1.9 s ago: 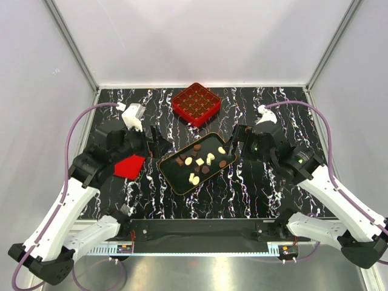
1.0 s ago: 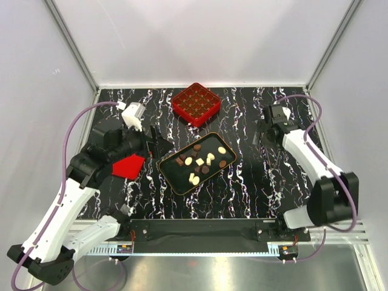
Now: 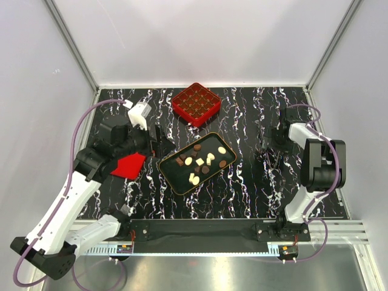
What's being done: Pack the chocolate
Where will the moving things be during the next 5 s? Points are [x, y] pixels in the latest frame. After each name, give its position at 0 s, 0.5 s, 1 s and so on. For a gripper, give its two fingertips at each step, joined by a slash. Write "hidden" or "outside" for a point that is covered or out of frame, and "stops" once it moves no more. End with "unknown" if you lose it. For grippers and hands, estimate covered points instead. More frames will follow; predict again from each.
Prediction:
metal tongs: [271, 147] [271, 146] [274, 134] [272, 127] [239, 143] [226, 159] [225, 166] [226, 170] [224, 170] [224, 168] [223, 167]
robot's left gripper: [157, 141]/[175, 146] [156, 139]/[175, 143] [156, 139]/[175, 143] [156, 139]/[175, 143] [147, 140]/[167, 144] stops
robot's right gripper: [265, 150]/[283, 155] [266, 145]/[283, 148] [267, 139]/[281, 142] [269, 130]/[280, 134] [232, 143]/[241, 144] [219, 165]/[229, 164] [222, 170]/[232, 169] [221, 172]/[230, 172] [221, 174]/[228, 173] [220, 174]/[228, 173] [219, 171]/[226, 170]

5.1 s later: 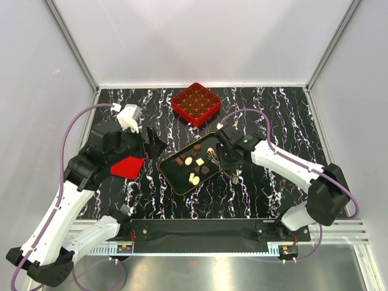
metal tongs: [222, 166] [221, 143] [220, 97] [223, 105] [223, 102] [223, 109] [225, 142] [222, 155] [225, 160] stops
white rectangular chocolate: [210, 155] [207, 131] hidden hidden [214, 104] stops
robot's right gripper: [219, 170]/[226, 169] [217, 144]/[223, 143] [219, 102]/[224, 101] [222, 111]/[227, 110] [220, 109]/[228, 108] [221, 105]/[229, 103] [221, 151]/[232, 147] [220, 158]/[230, 154] [221, 163]/[231, 158] [222, 166]/[232, 161] [223, 167]/[233, 162]

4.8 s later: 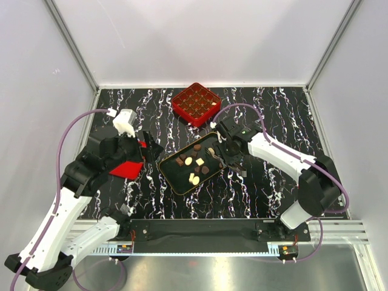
metal tongs: [226, 162] [226, 163] [224, 162] [220, 145] [217, 118] [217, 138] [218, 150] [219, 152] [219, 154] [219, 155] [220, 147]
white heart-shaped chocolate: [210, 151] [209, 151] [209, 151] [203, 143] [204, 145] [204, 145] [204, 145] [205, 145] [205, 145] [205, 145] [209, 144]
robot's right gripper: [223, 166]/[233, 162] [222, 168]/[231, 163] [222, 167]/[230, 163] [218, 150]/[225, 146] [212, 125]/[221, 121] [217, 151]/[226, 146] [215, 154]/[223, 149] [217, 158]/[226, 153] [217, 159]/[225, 154] [218, 159]/[225, 155] [219, 154]/[226, 150]

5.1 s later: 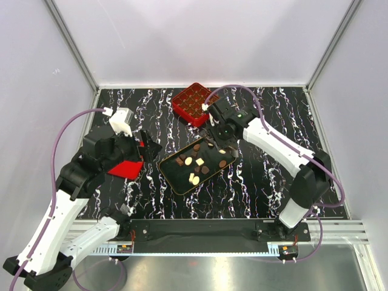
metal tongs: [221, 144] [221, 135] [221, 145] [219, 149] [219, 150] [219, 149] [215, 110] [219, 99] [217, 102] [217, 101] [218, 112]
white heart-shaped chocolate: [210, 144] [209, 142] [209, 141] [209, 141] hidden hidden [203, 90] hidden hidden hidden [209, 99]
robot's right gripper: [217, 149]/[224, 145] [216, 139]/[224, 135] [220, 155]/[230, 151] [216, 156]/[226, 152] [216, 156]/[224, 152] [218, 155]/[225, 152] [214, 122]/[222, 119] [219, 106]/[226, 103] [216, 106]/[223, 103] [214, 107]/[223, 104] [219, 115]/[228, 111]

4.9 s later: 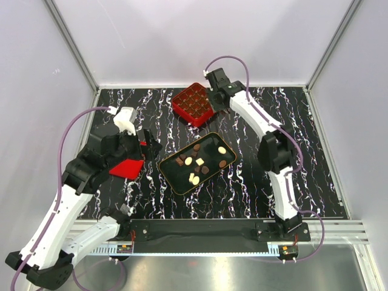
metal tongs: [218, 102] [218, 152] [214, 166] [215, 168] [216, 168] [211, 141] [206, 100] [208, 100] [206, 105] [206, 103] [211, 122]
robot's left gripper: [140, 143]/[161, 146] [136, 147]/[158, 150] [135, 149]/[156, 152] [135, 149]/[156, 152] [135, 149]/[156, 152] [136, 149]/[157, 151] [137, 147]/[158, 149] [142, 147]/[162, 149] [142, 147]/[162, 149] [142, 147]/[163, 149] [138, 147]/[160, 149]
robot's right gripper: [216, 109]/[225, 106] [214, 157]/[223, 152] [211, 170]/[221, 165] [212, 173]/[221, 167] [214, 176]/[223, 170] [210, 150]/[217, 146] [204, 97]/[210, 95] [206, 96]/[212, 93] [206, 106]/[212, 104] [205, 105]/[213, 101] [211, 122]/[220, 118]

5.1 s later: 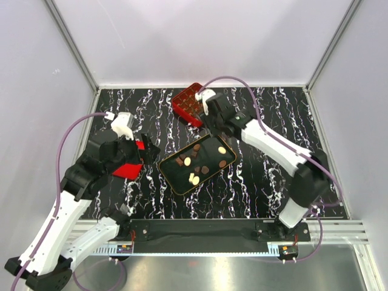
metal tongs: [212, 127] [219, 165] [224, 179] [226, 180] [221, 158] [213, 128] [205, 98] [203, 100] [203, 103] [203, 105] [206, 93]
dark rounded chocolate: [206, 170] [206, 170] [206, 170] [207, 168] [204, 142] hidden hidden [193, 87] [193, 87] hidden [196, 89]
robot's right gripper: [209, 130]/[217, 125] [217, 171]/[225, 165] [220, 183]/[229, 176] [222, 184]/[231, 178] [222, 170]/[228, 165] [206, 106]/[213, 103] [201, 97]/[207, 95] [201, 100]/[207, 97] [201, 104]/[207, 102] [201, 107]/[209, 104] [203, 99]/[211, 96]

